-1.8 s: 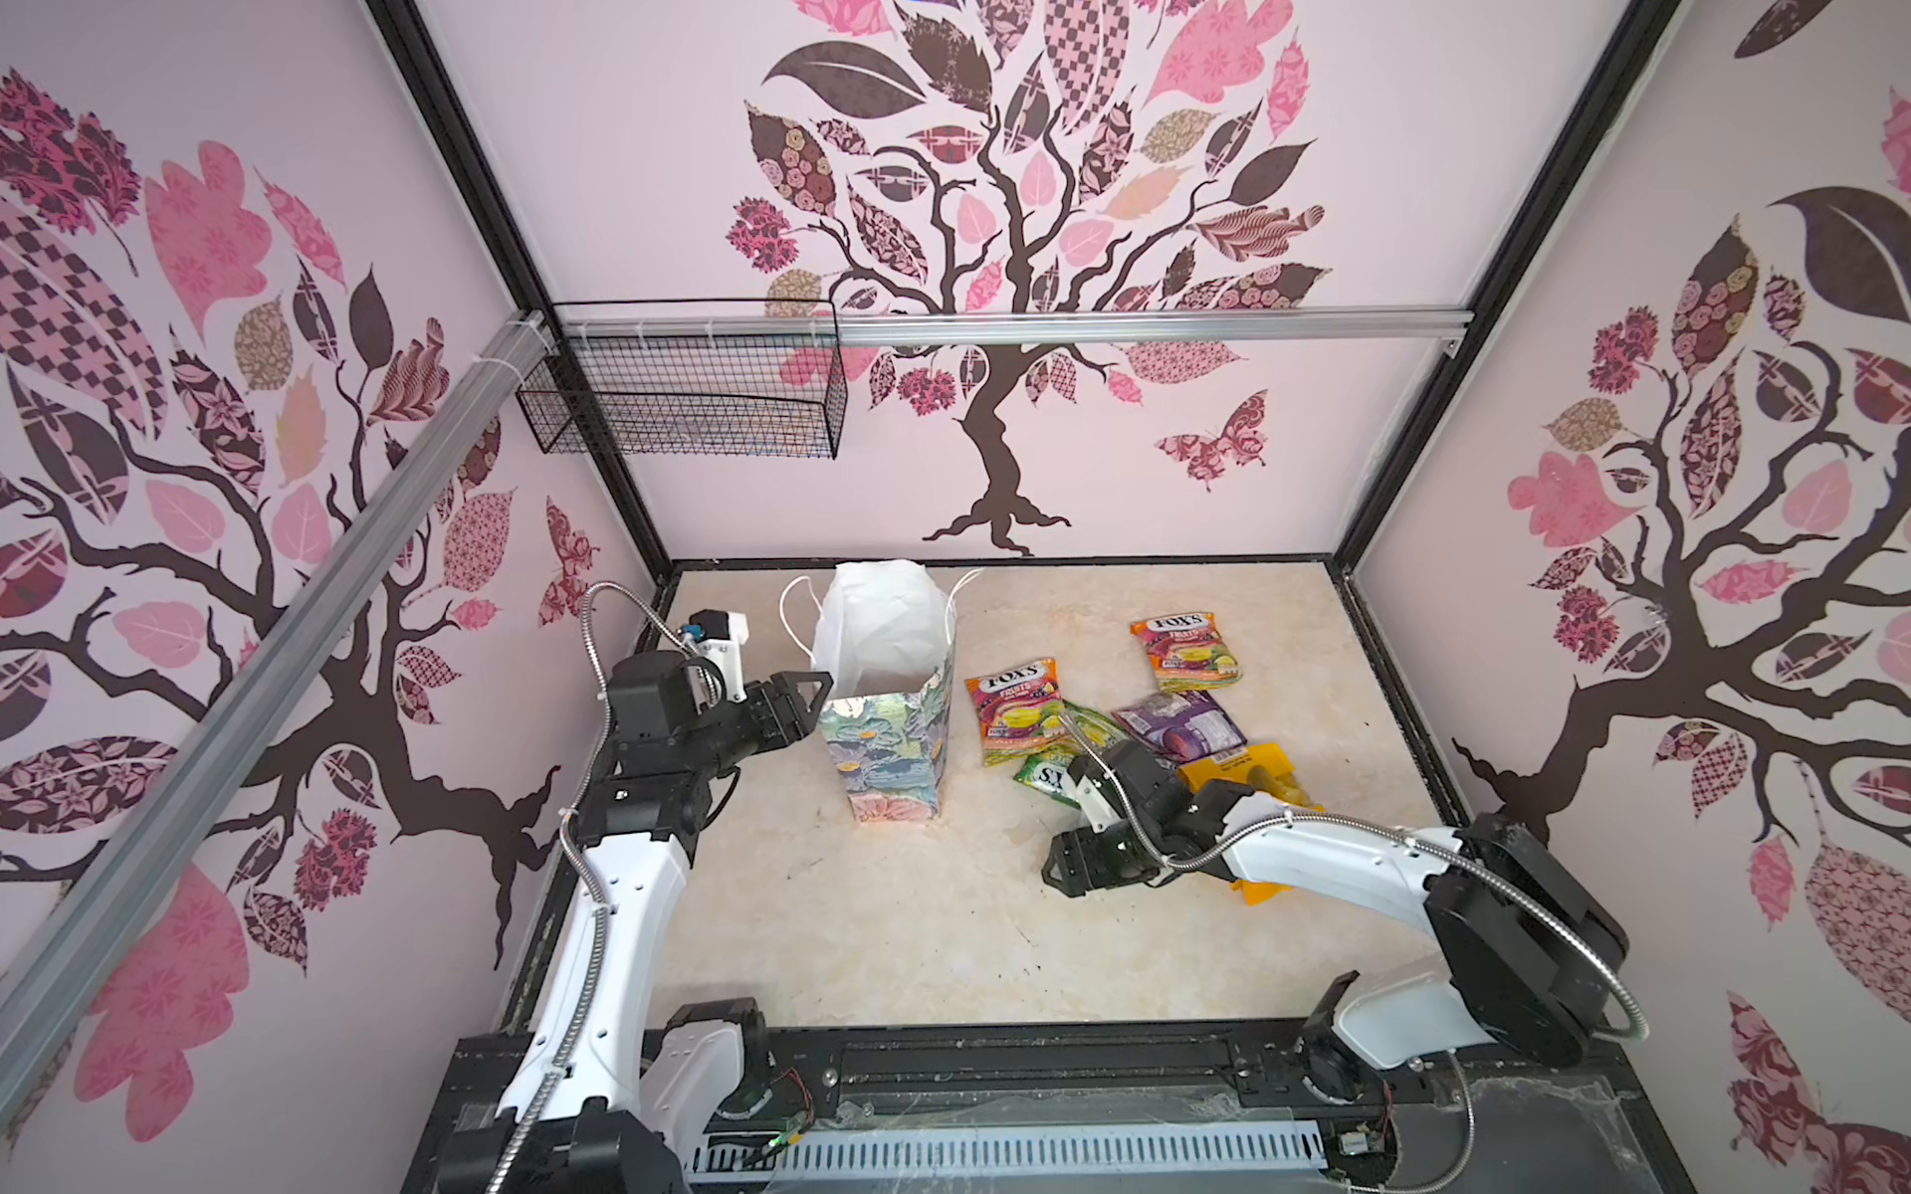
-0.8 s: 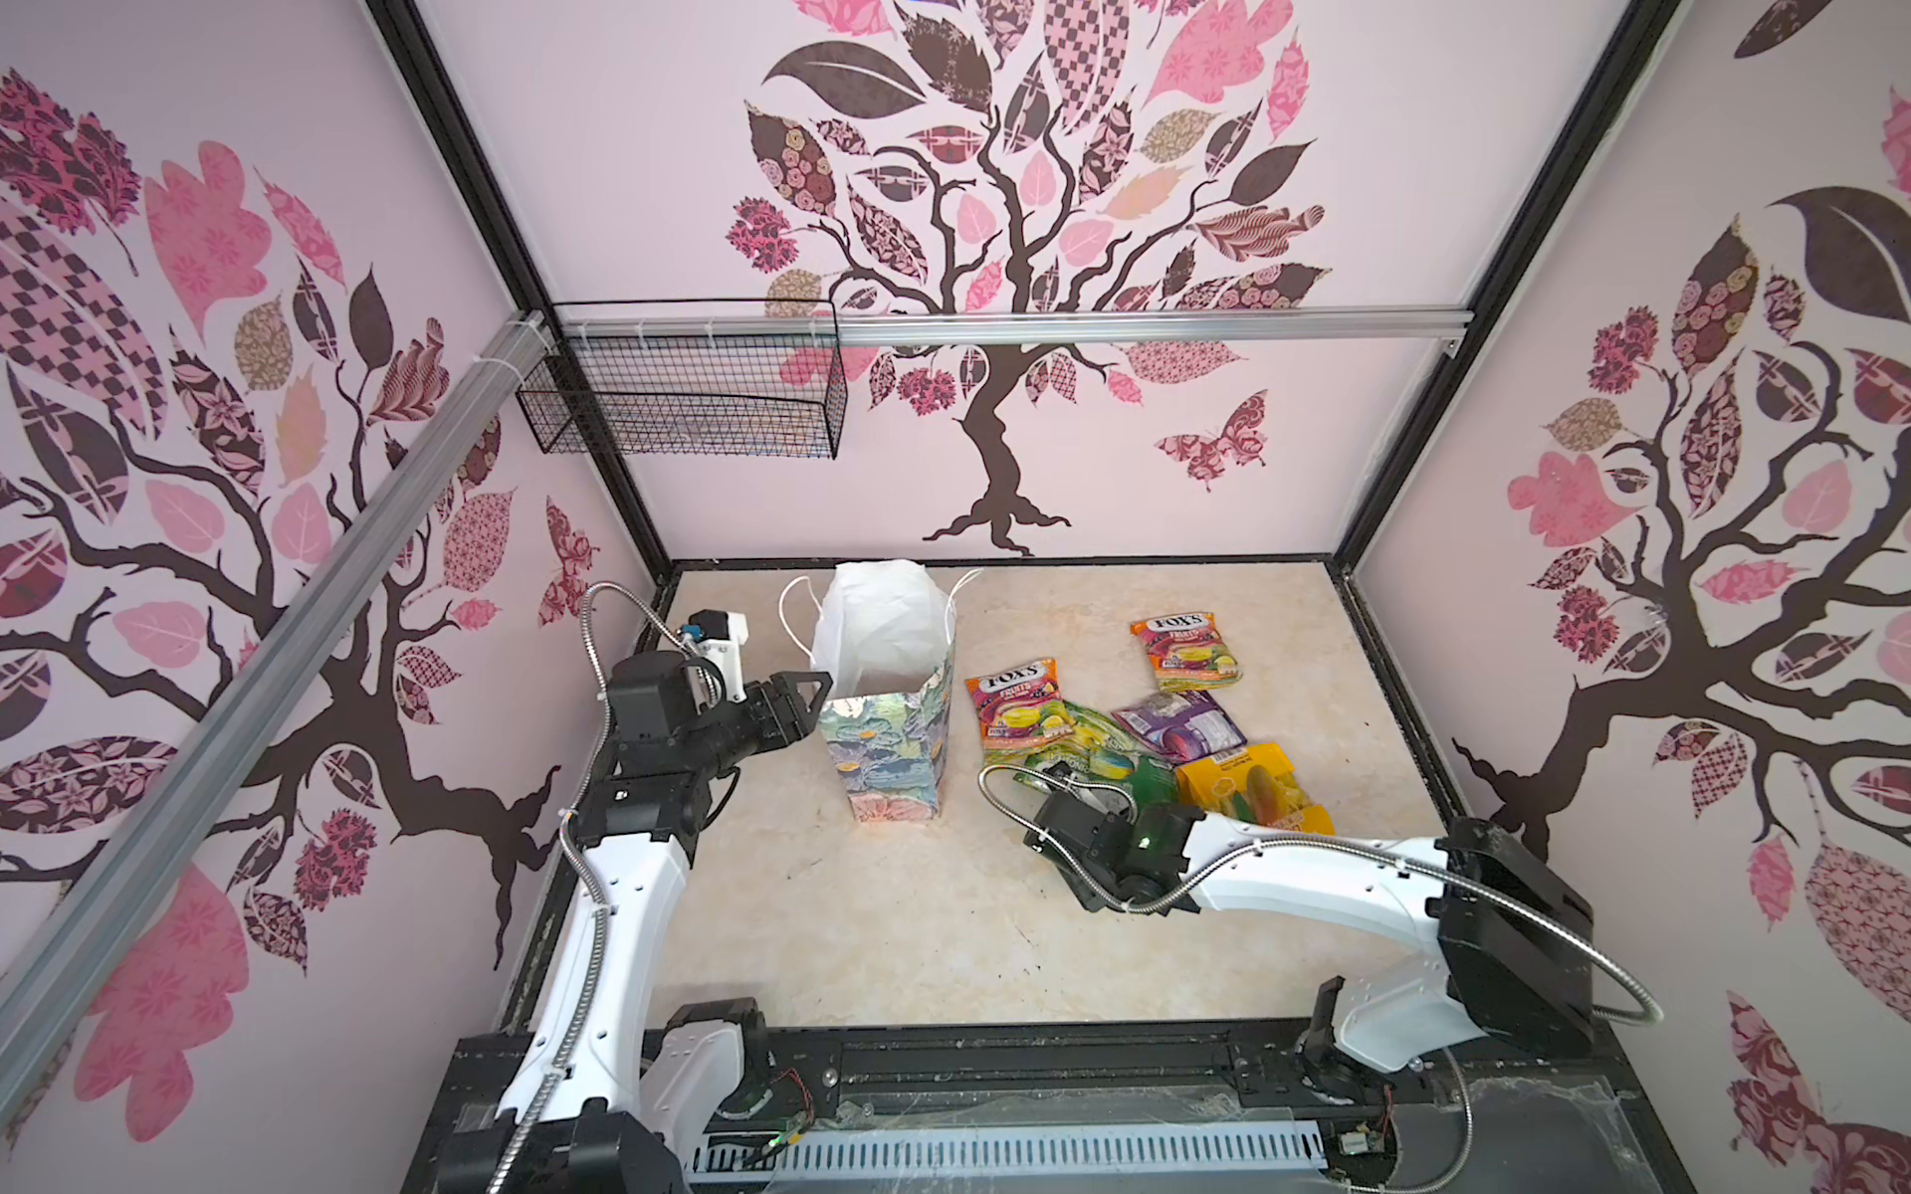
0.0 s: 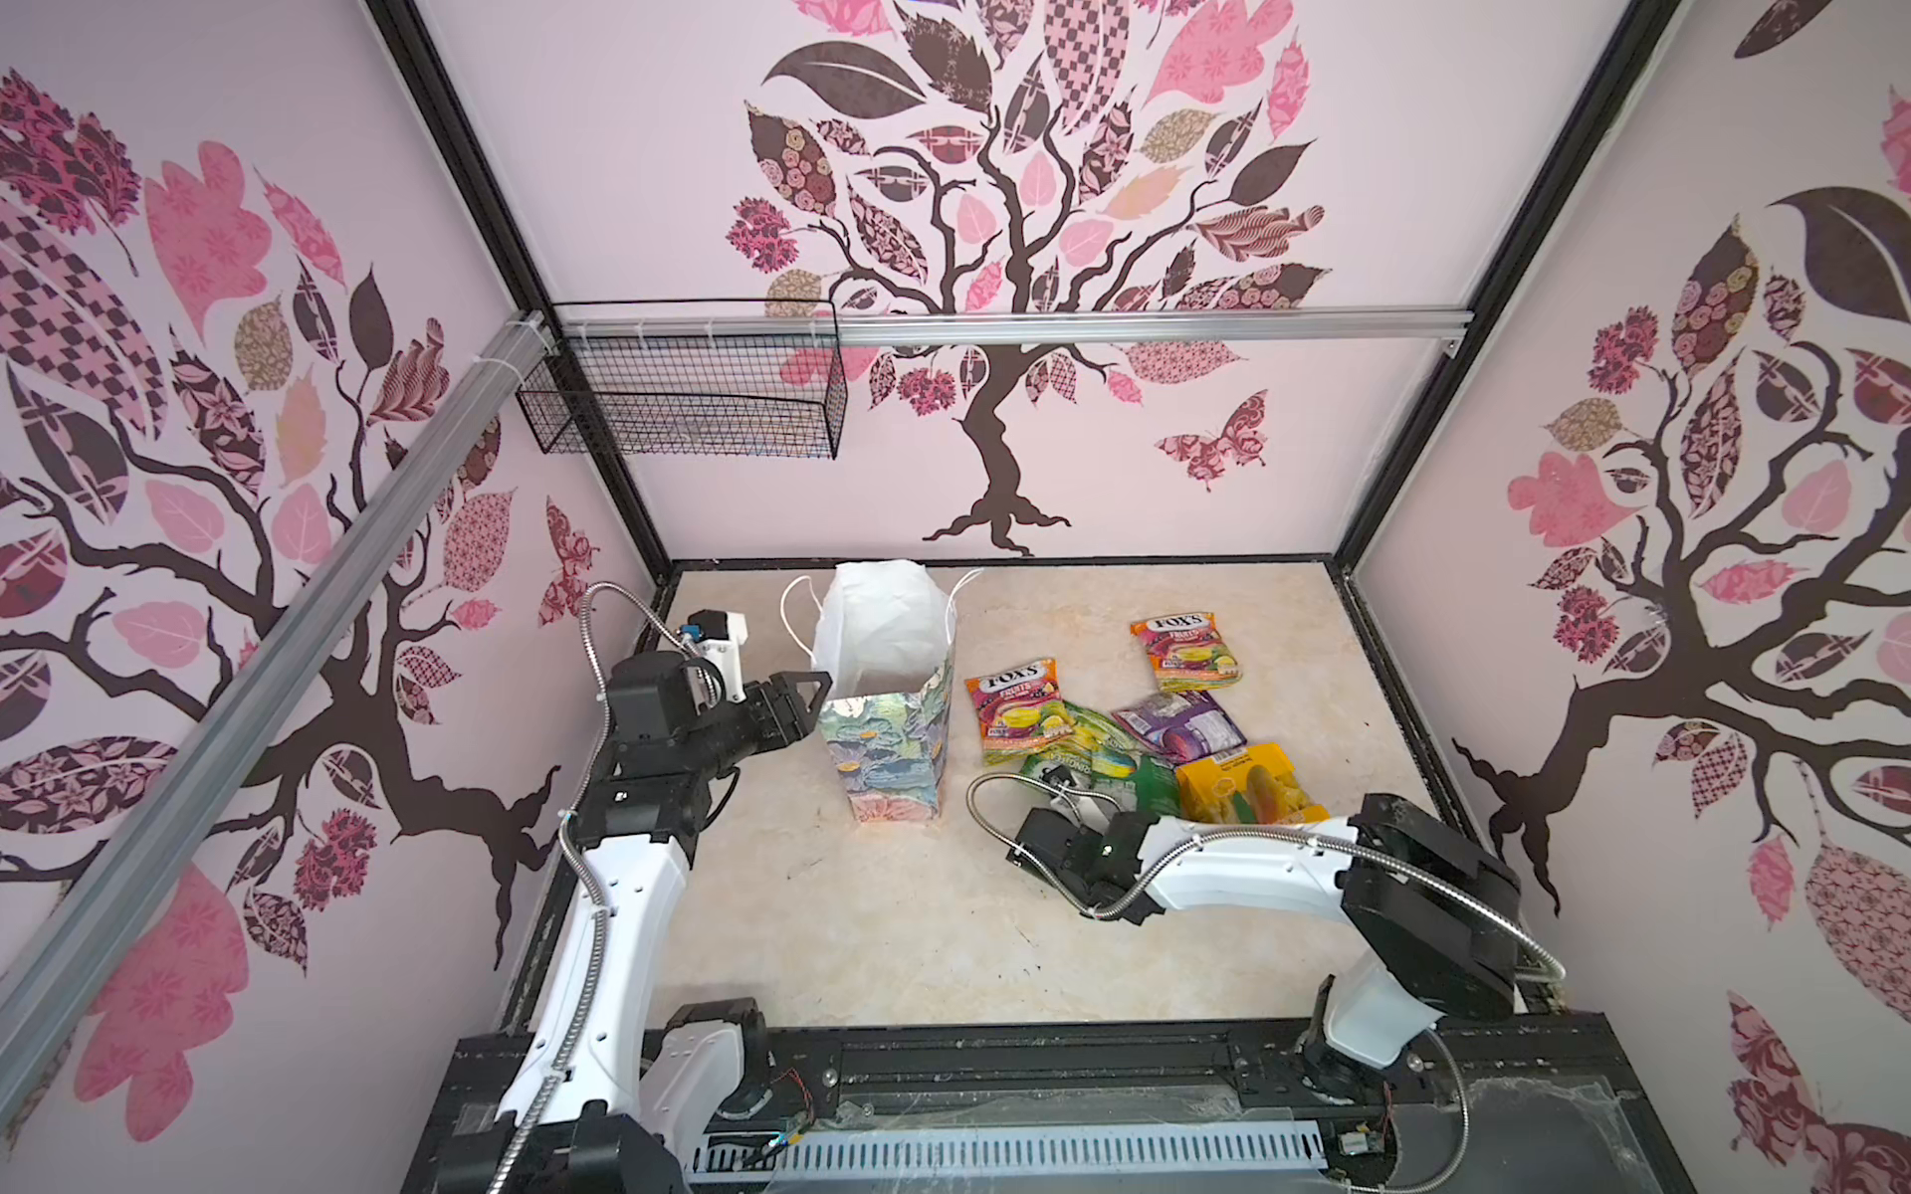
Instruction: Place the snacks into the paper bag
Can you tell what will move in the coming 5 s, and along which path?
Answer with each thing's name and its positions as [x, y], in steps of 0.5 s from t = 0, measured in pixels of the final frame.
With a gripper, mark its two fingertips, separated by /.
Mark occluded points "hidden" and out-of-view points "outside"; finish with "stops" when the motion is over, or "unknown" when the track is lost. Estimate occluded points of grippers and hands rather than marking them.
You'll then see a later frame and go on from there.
dark green snack packet: [1120, 782] [1118, 786] [1119, 791] [1085, 804] [1038, 771] [985, 720] [922, 664] [864, 608] [869, 612] [854, 636] [856, 663]
left gripper: [830, 675]/[824, 696] [828, 668]/[822, 689] [823, 647]/[819, 666] [810, 621]/[807, 639] [814, 618]/[811, 634] [827, 620]/[824, 635] [827, 628]/[824, 643] stops
right gripper: [1012, 851]/[1057, 887] [1054, 840]/[1083, 876] [1092, 829]/[1107, 862] [1084, 806]/[1094, 830] [1045, 739]/[1052, 754] [987, 671]/[990, 683] [921, 613]/[924, 626] [861, 558]/[864, 573] [863, 565]/[866, 579] [848, 588]/[851, 600] [843, 593]/[848, 607]

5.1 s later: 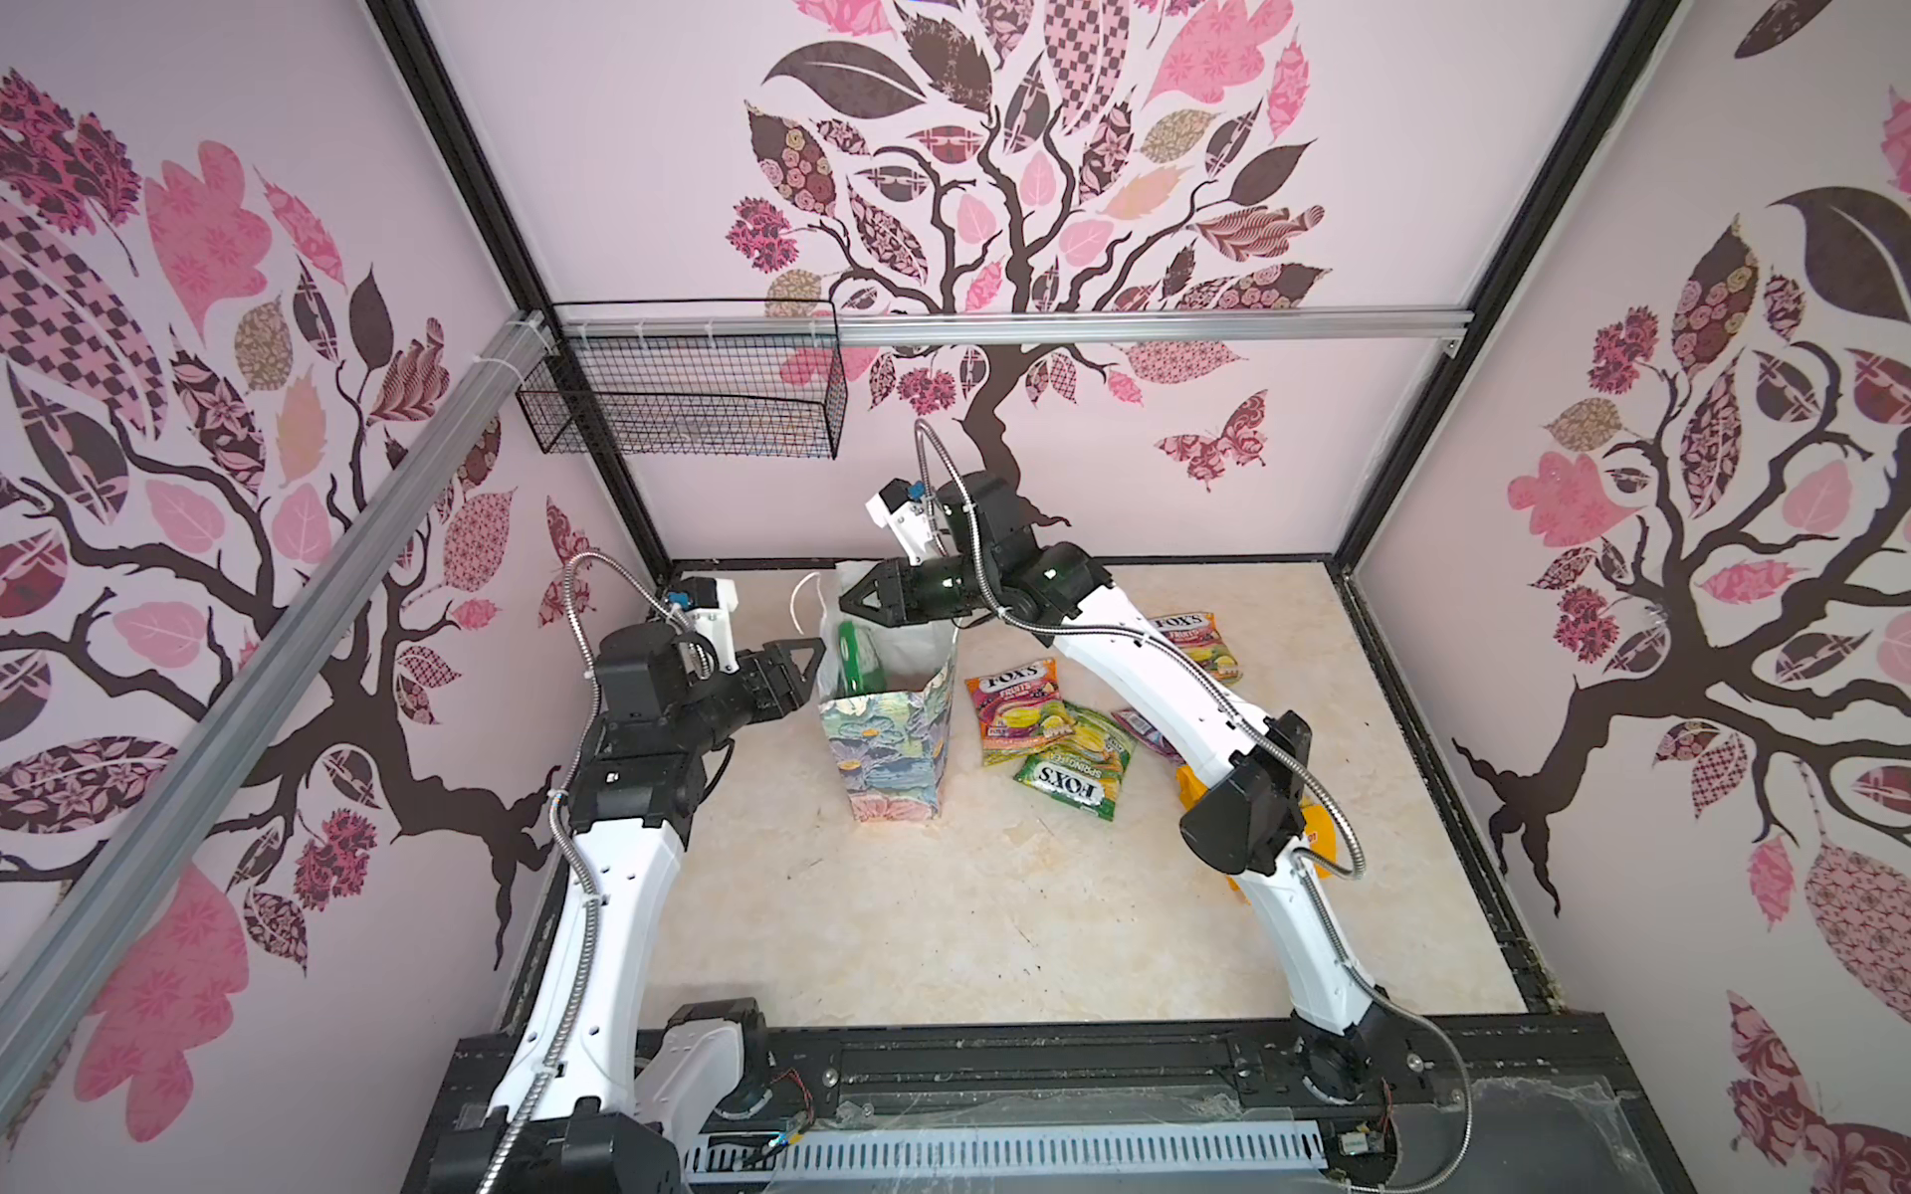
dark green snack packet: [857, 669] [878, 701] stops
yellow-orange mango pouch: [1257, 824] [1257, 824] [1257, 824] [1257, 824] [1257, 824] [1257, 824] [1257, 824] [1257, 824] [1256, 824] [1240, 827] [1185, 839]
right gripper: [842, 594]/[848, 609] [836, 585]/[842, 600] [893, 588]/[902, 606] [1087, 657]/[1108, 701] [1132, 694]/[1144, 736] [1176, 731]/[1179, 770] [1206, 725]/[1202, 763] [1257, 728]/[1239, 767] [1254, 733]/[1237, 770] [1225, 762]/[1211, 788] [1163, 803]/[1151, 828]

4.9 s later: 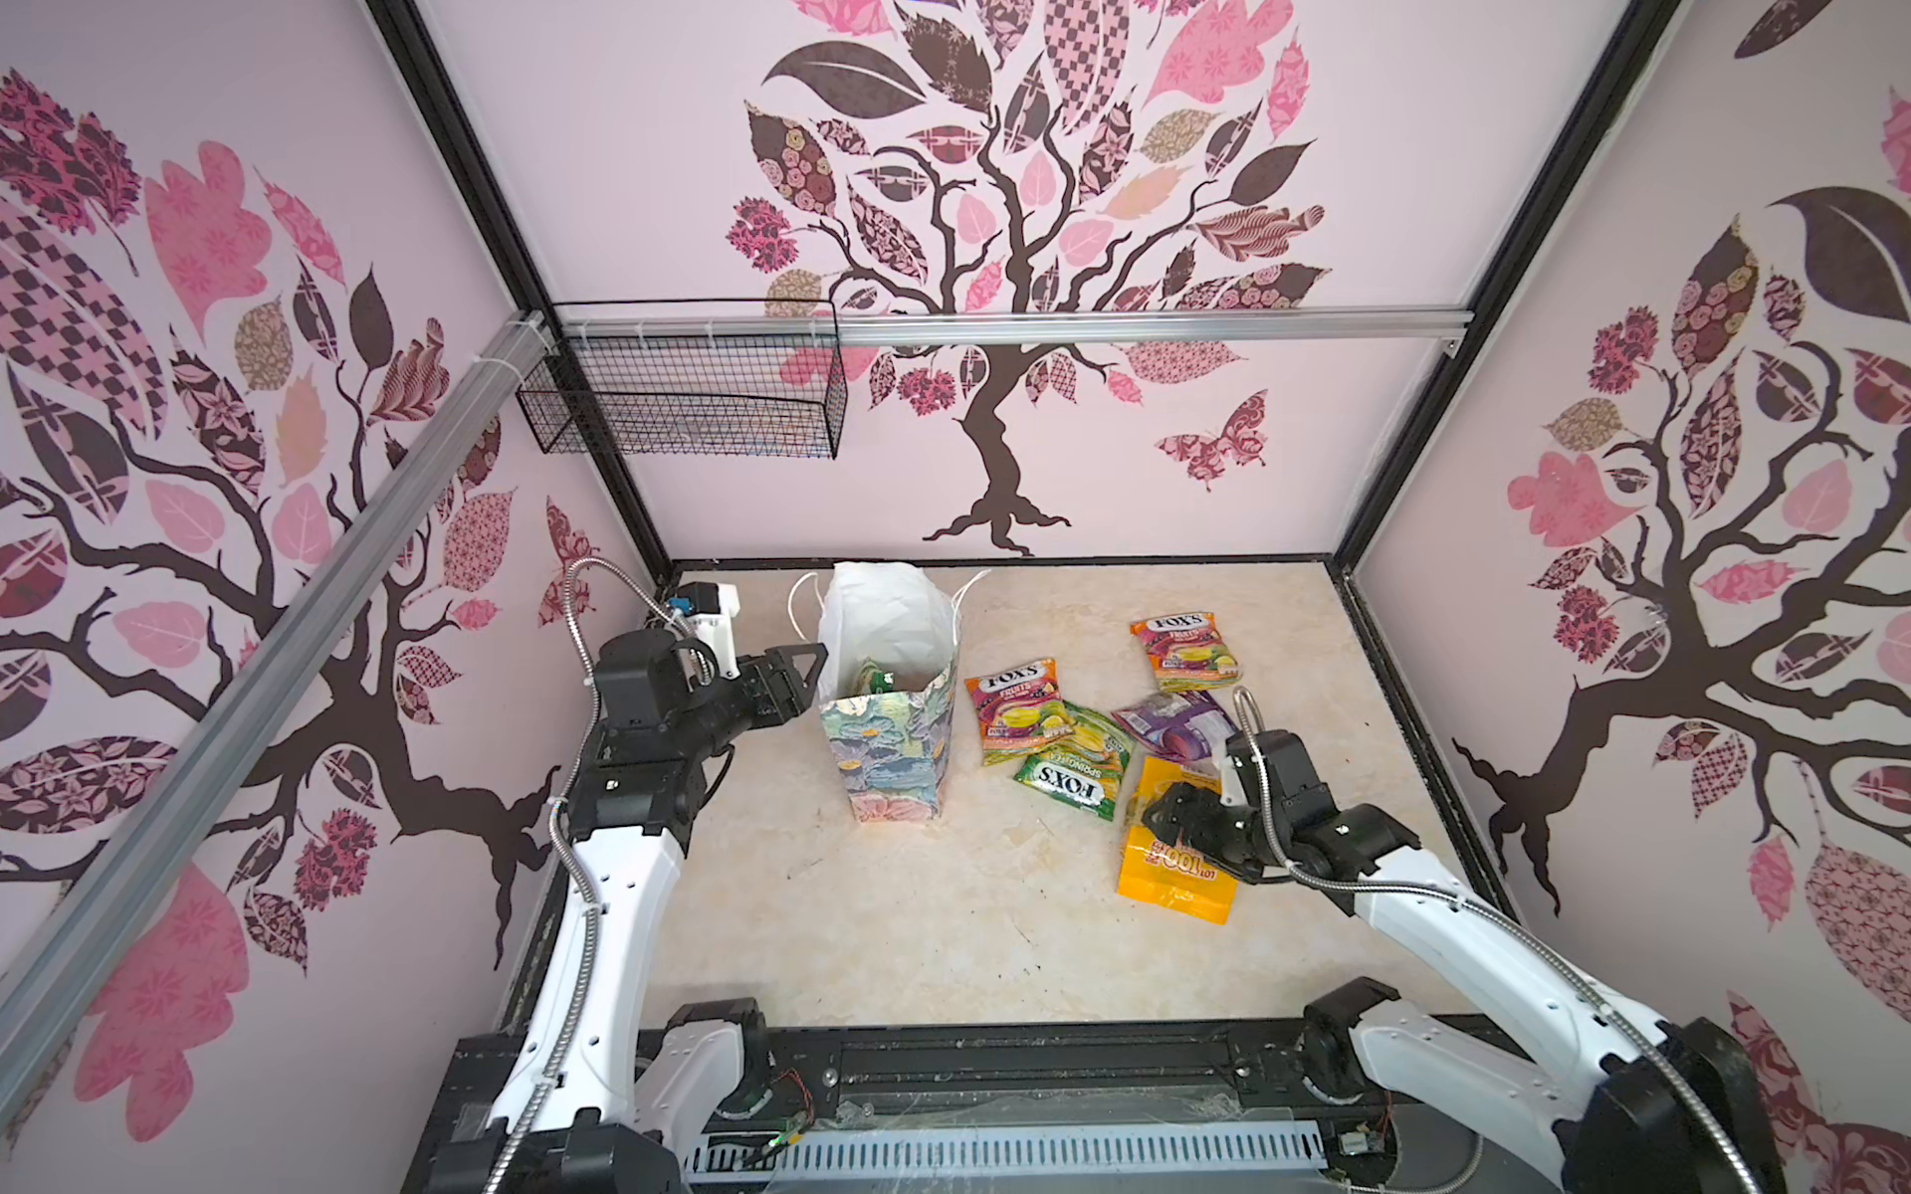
orange and pink Fox's candy packet: [1018, 707] [1018, 707] [1018, 707] [1018, 707] [1018, 707] [1018, 707] [1018, 707] [1021, 708] [1046, 693] [1086, 667] [1105, 658]
right gripper: [1156, 800]/[1144, 824] [1193, 813]/[1183, 843] [1185, 781]/[1179, 810] [1097, 697]/[1093, 721] [1038, 653]/[1032, 673] [1035, 650]/[1029, 670] [1034, 650]/[1029, 669] [1036, 655]/[1035, 669] [1044, 638]/[1049, 650] [1069, 608]/[1075, 620] [1088, 594]/[1094, 607]

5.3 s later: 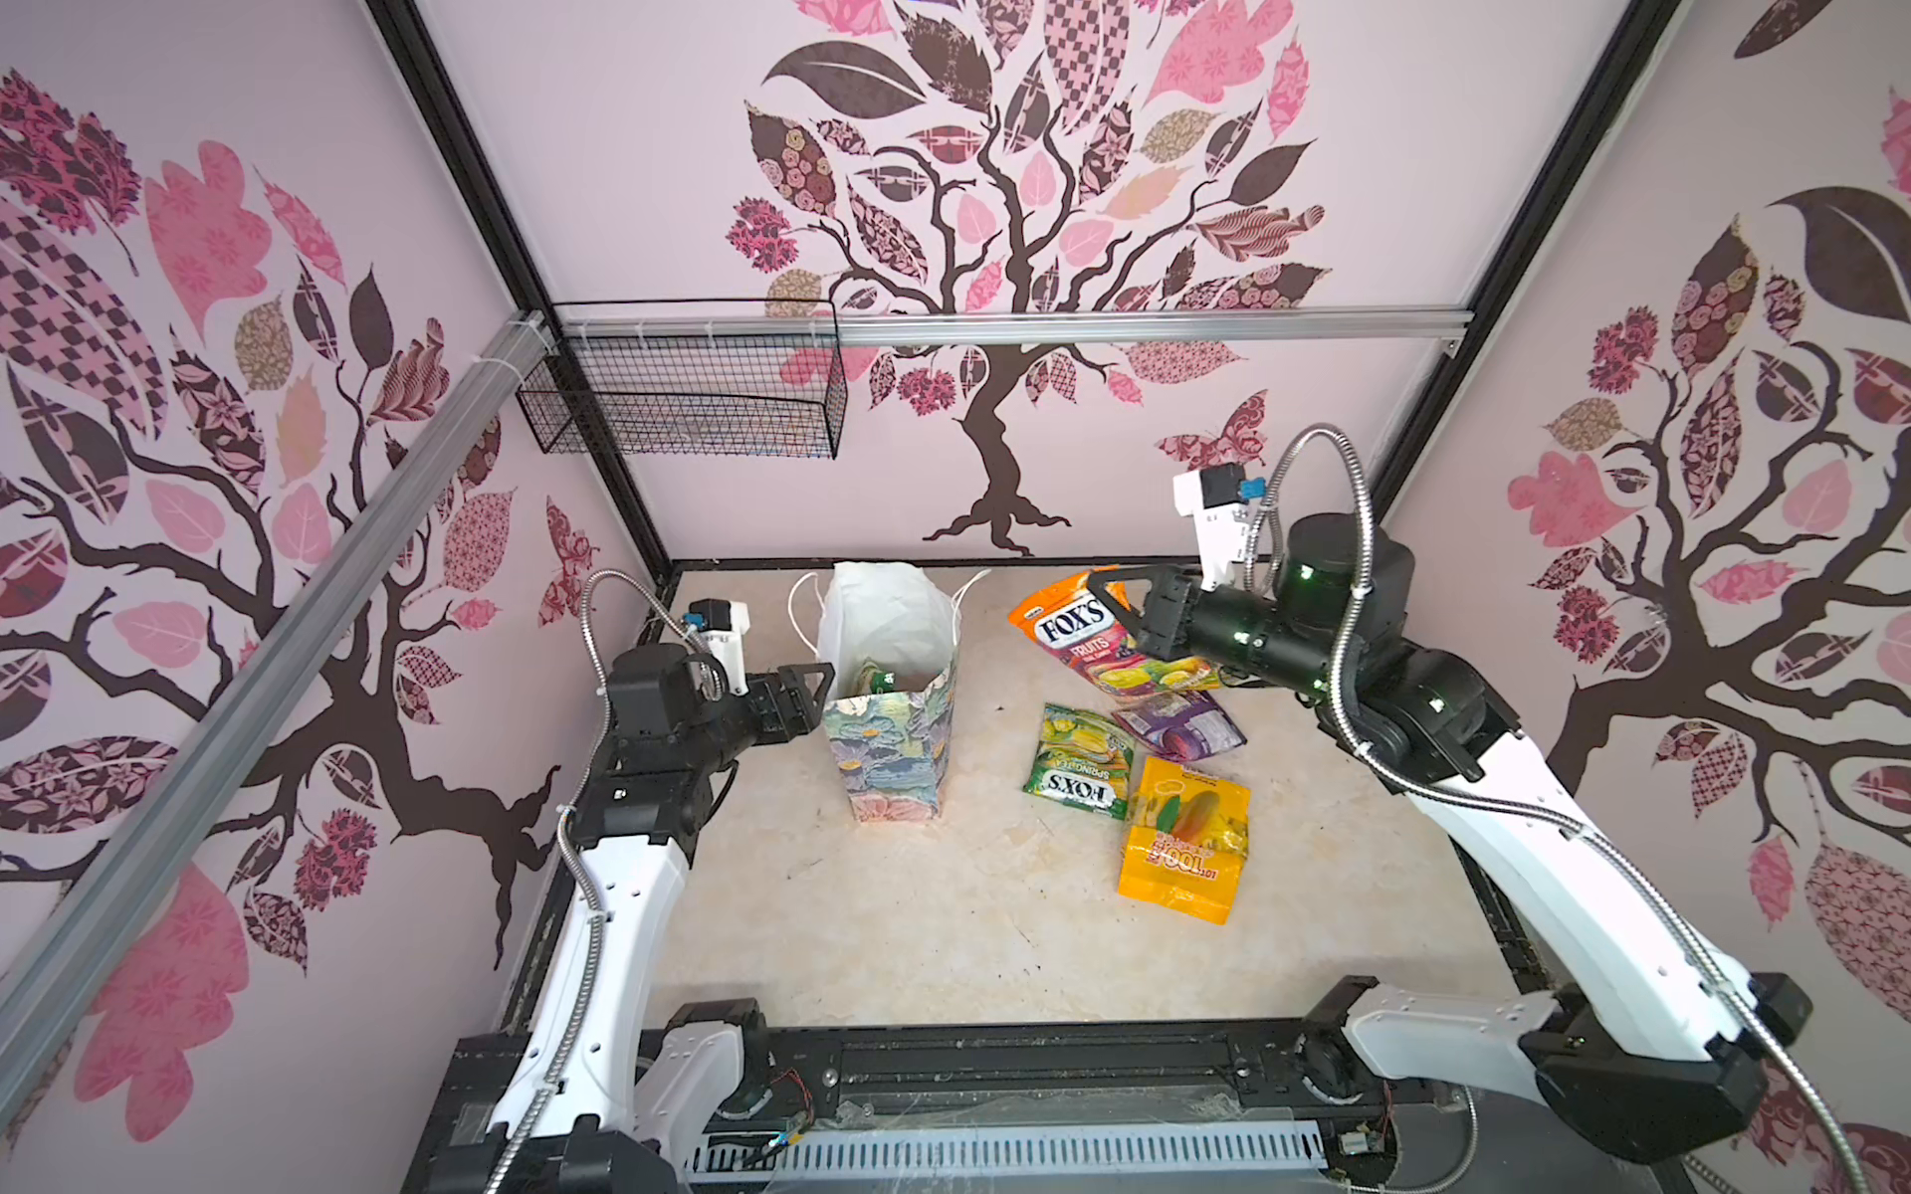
orange and pink Fox's candy packet: [1111, 642] [997, 607] [884, 573] [876, 562] [881, 583] [881, 605] [881, 636] [881, 650] [874, 666] stops
left gripper: [833, 663]/[830, 678] [818, 631]/[815, 646] [803, 600]/[800, 615] [809, 599]/[806, 614] [799, 606]/[796, 621] stops
right gripper: [1090, 576]/[1096, 591] [973, 545]/[979, 582] [857, 513]/[863, 573] [871, 506]/[864, 564] [851, 530]/[842, 580] [855, 555]/[843, 599] [863, 593]/[855, 627] [868, 607]/[860, 641] [860, 587]/[860, 632] [857, 575]/[863, 625] [918, 562]/[933, 617]

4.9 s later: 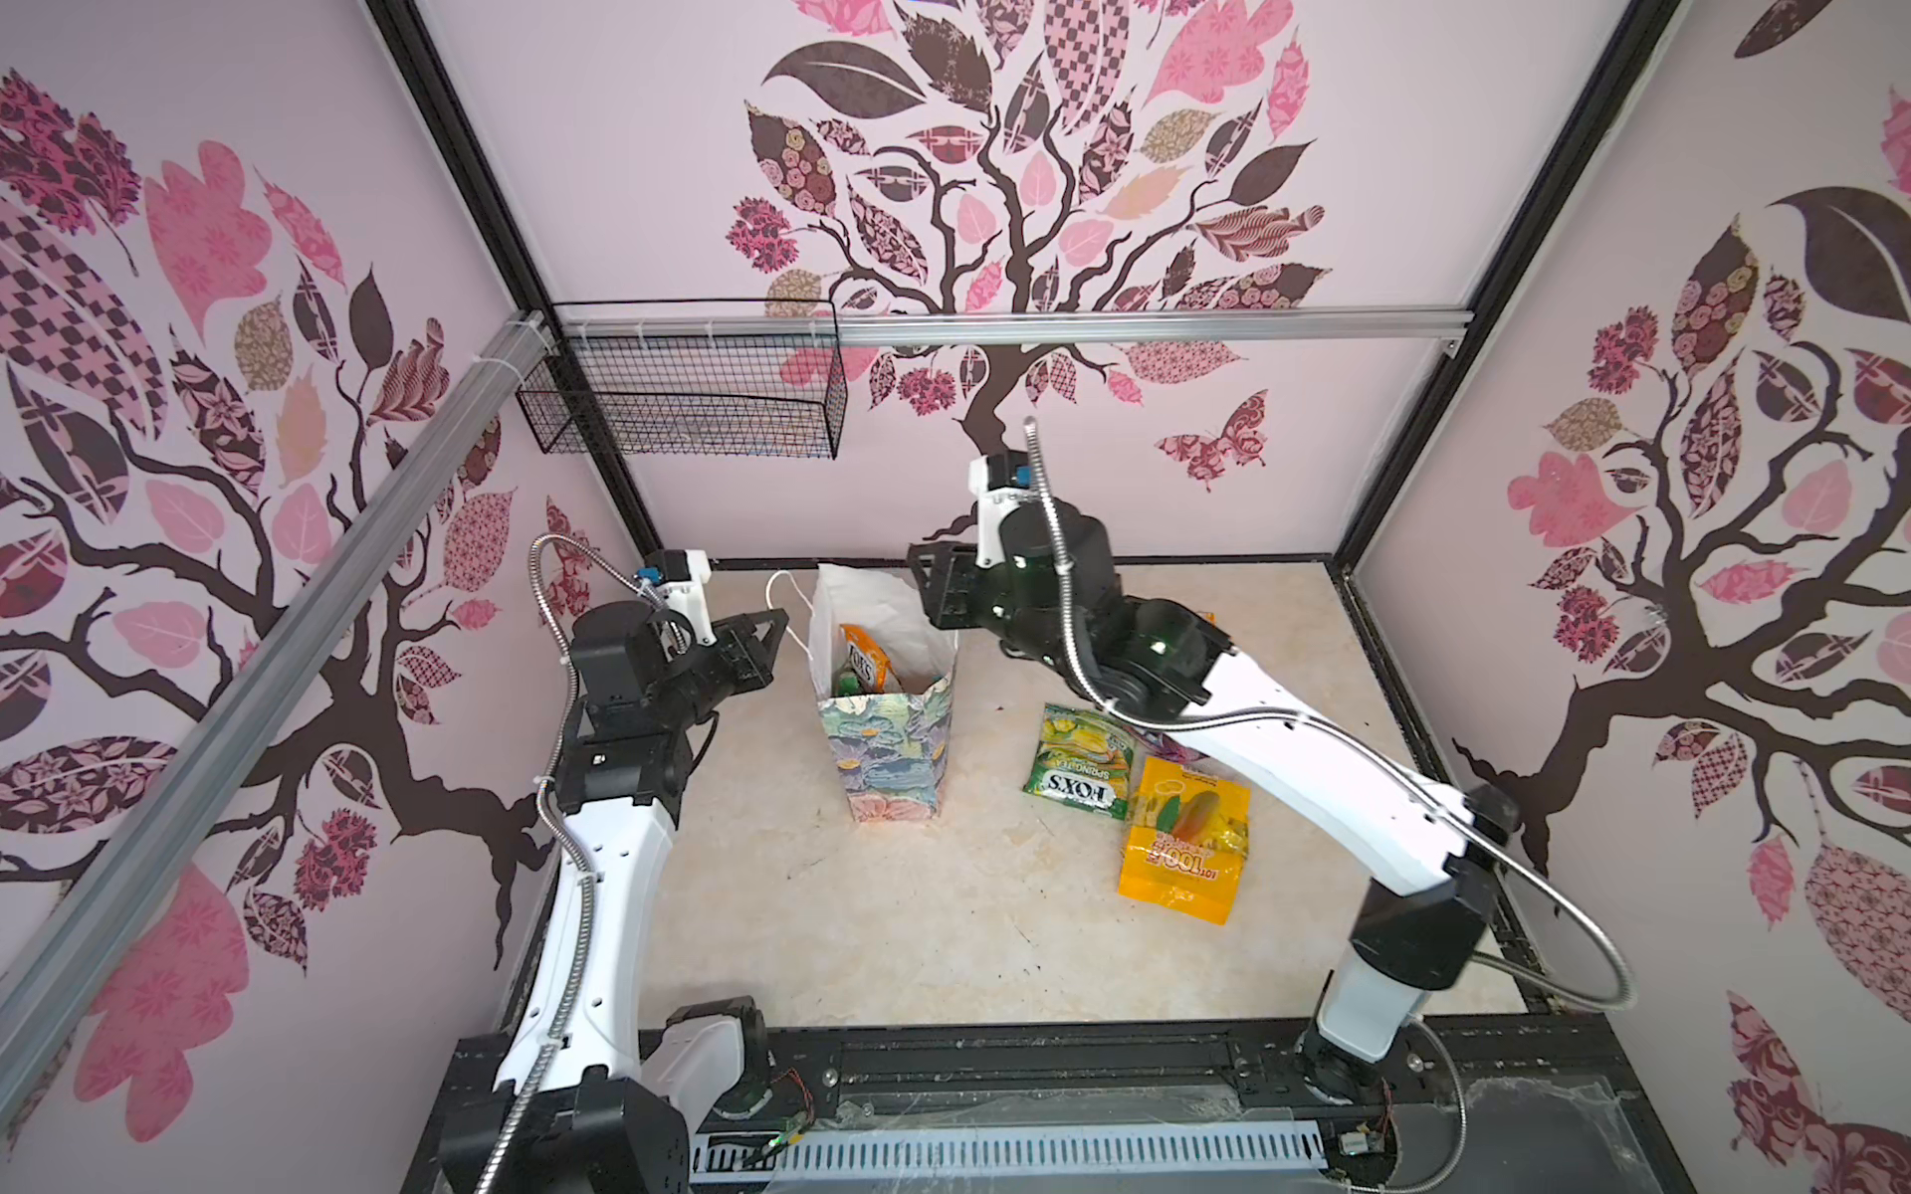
left gripper: [785, 609]/[785, 621] [788, 609]/[788, 621] [788, 609]/[788, 621] [793, 609]/[793, 621] [809, 611]/[809, 623] [818, 612]/[818, 624] [825, 615]/[822, 628] [833, 624]/[833, 639] stops
right gripper: [911, 549]/[926, 609] [947, 612]/[961, 651] [944, 612]/[955, 651] [954, 603]/[960, 644] [966, 602]/[974, 642] [1022, 662]/[1045, 706] [1084, 761]/[1109, 811] [1093, 821]/[1120, 875] [1072, 824]/[1102, 878] [1045, 815]/[1078, 878] [1050, 793]/[1080, 850]

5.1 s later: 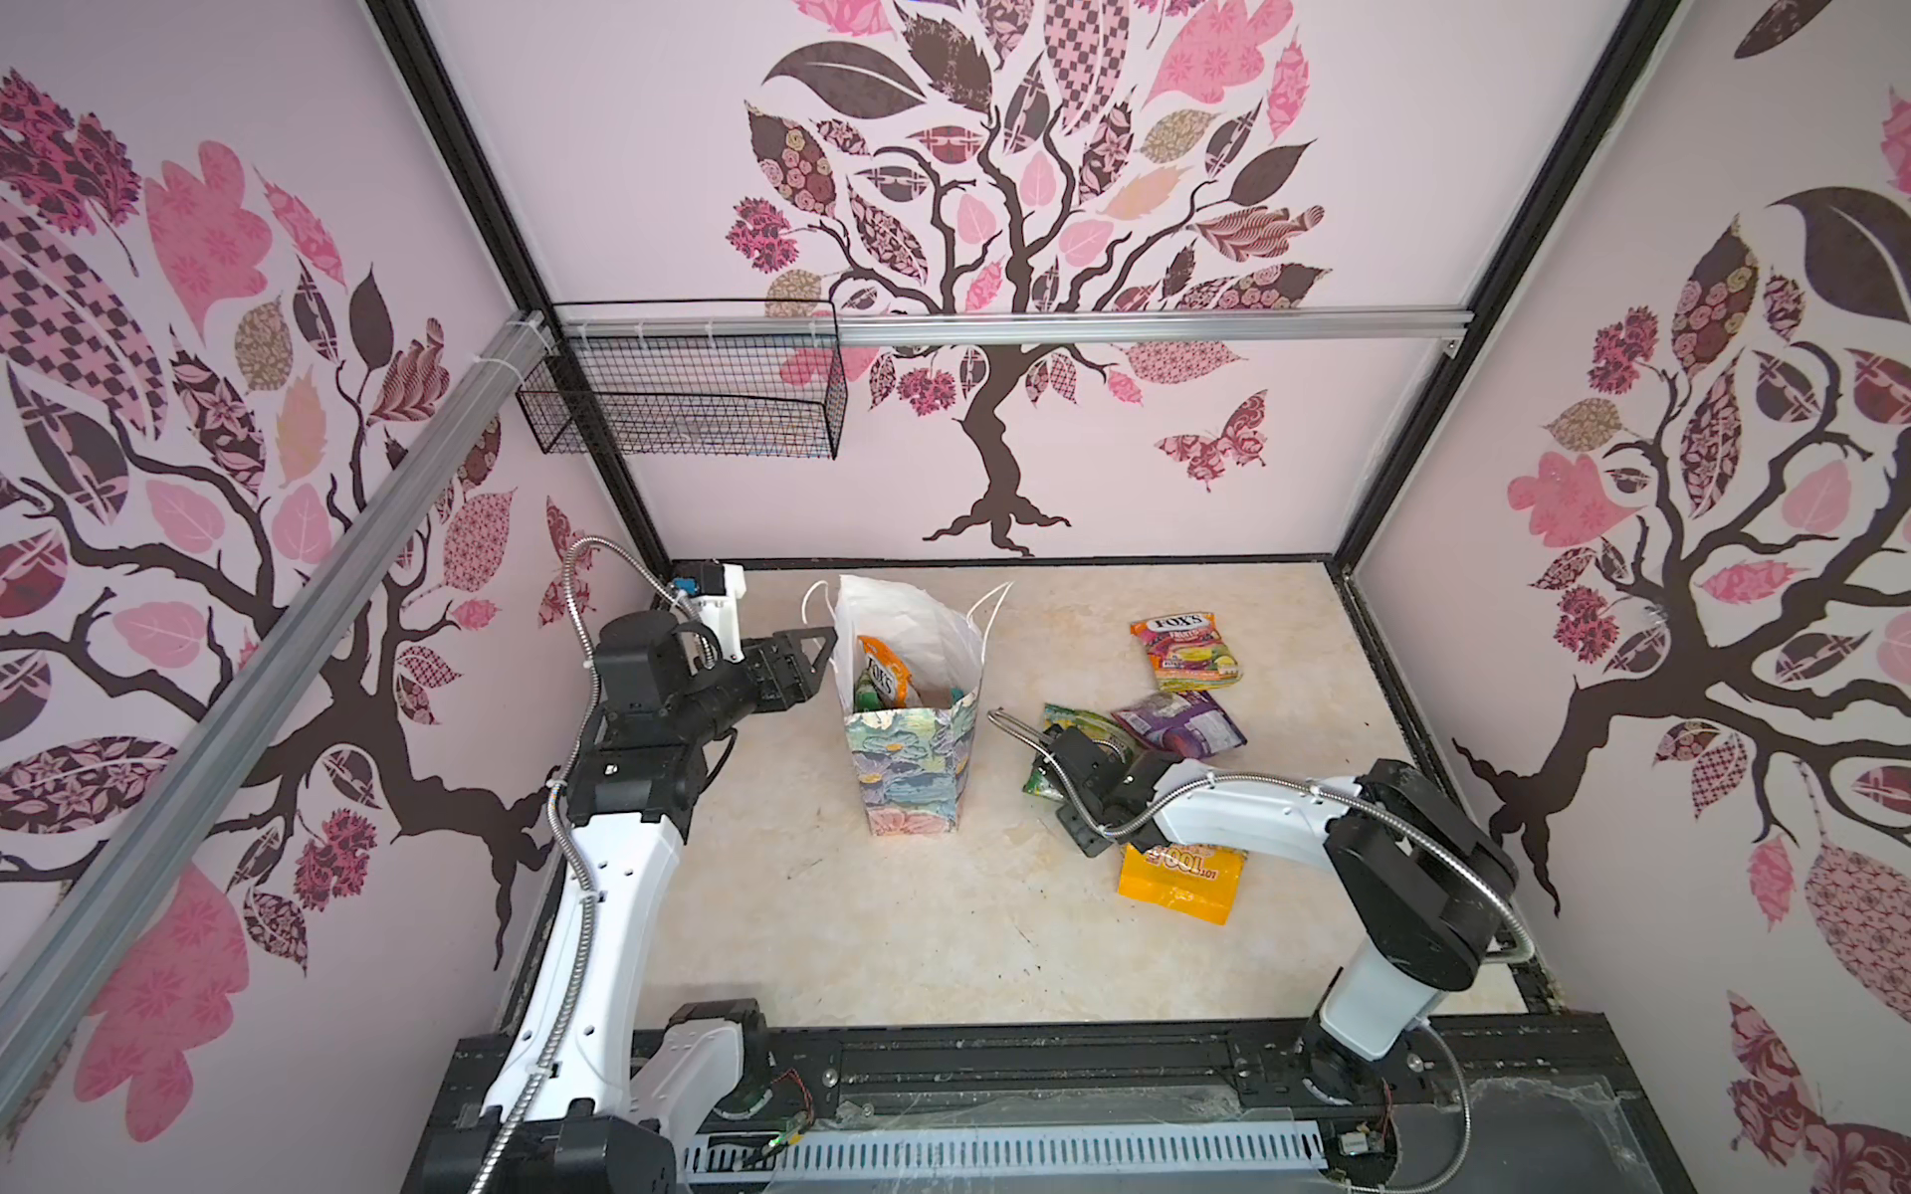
green and yellow Fox's candy packet: [1081, 761] [1082, 758] [1084, 753] [1070, 757] [1065, 755] [1073, 743] [1071, 736] [1042, 704] [1001, 654] [961, 604] [899, 609]
right gripper: [1051, 788]/[1081, 845] [1050, 787]/[1078, 840] [1053, 785]/[1078, 831] [1061, 783]/[1080, 823] [1075, 777]/[1086, 809] [1086, 766]/[1093, 787] [1077, 752]/[1081, 765] [1044, 715]/[1047, 727] [1002, 663]/[1005, 675] [961, 610]/[964, 622] [893, 606]/[896, 618]

